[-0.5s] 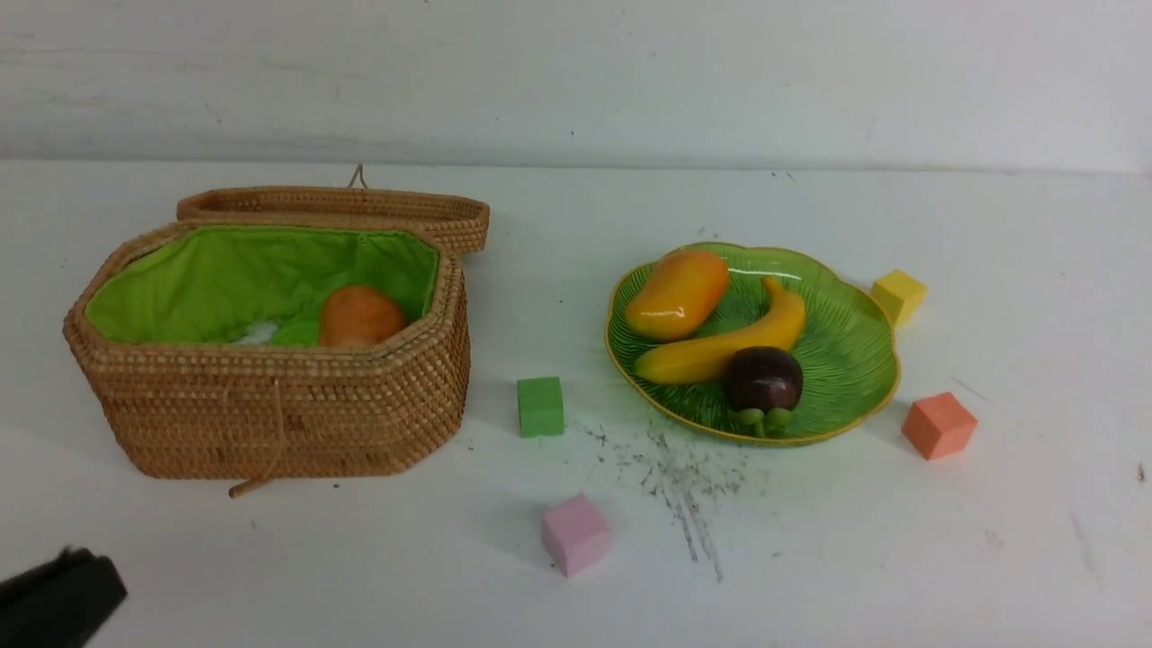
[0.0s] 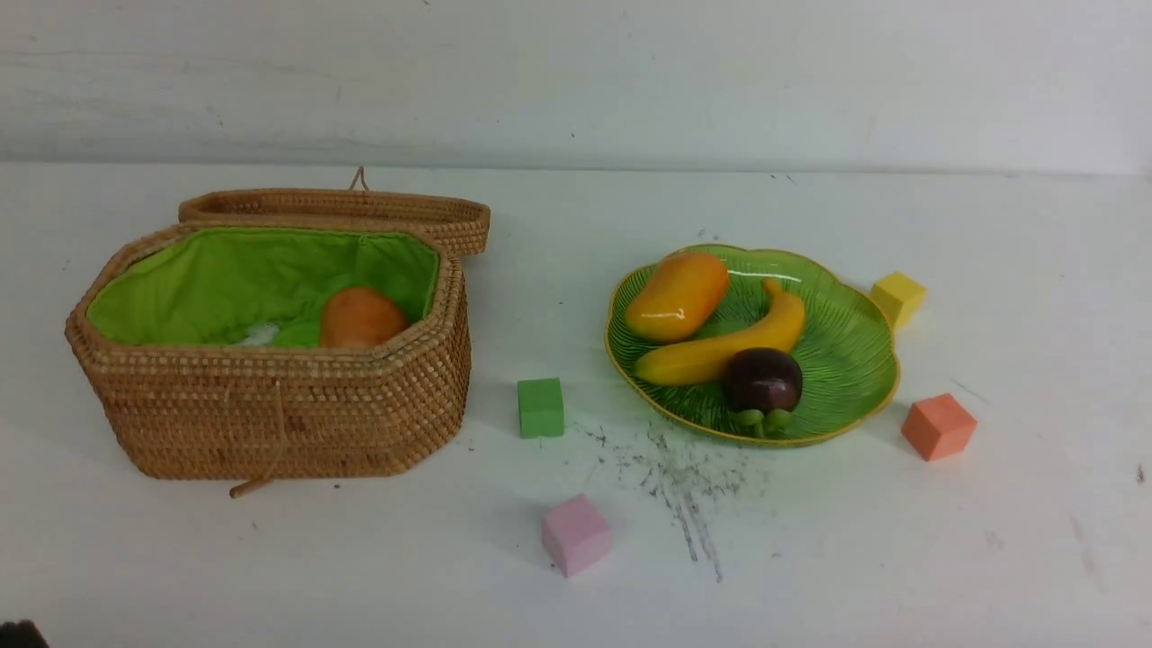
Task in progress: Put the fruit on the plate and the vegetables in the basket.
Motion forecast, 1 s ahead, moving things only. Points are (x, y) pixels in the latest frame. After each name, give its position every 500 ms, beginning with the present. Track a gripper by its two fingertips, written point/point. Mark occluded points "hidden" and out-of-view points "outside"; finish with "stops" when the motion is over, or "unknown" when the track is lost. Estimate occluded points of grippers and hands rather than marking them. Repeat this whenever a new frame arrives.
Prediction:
robot's left gripper: (21, 643)/(21, 643) outside outside

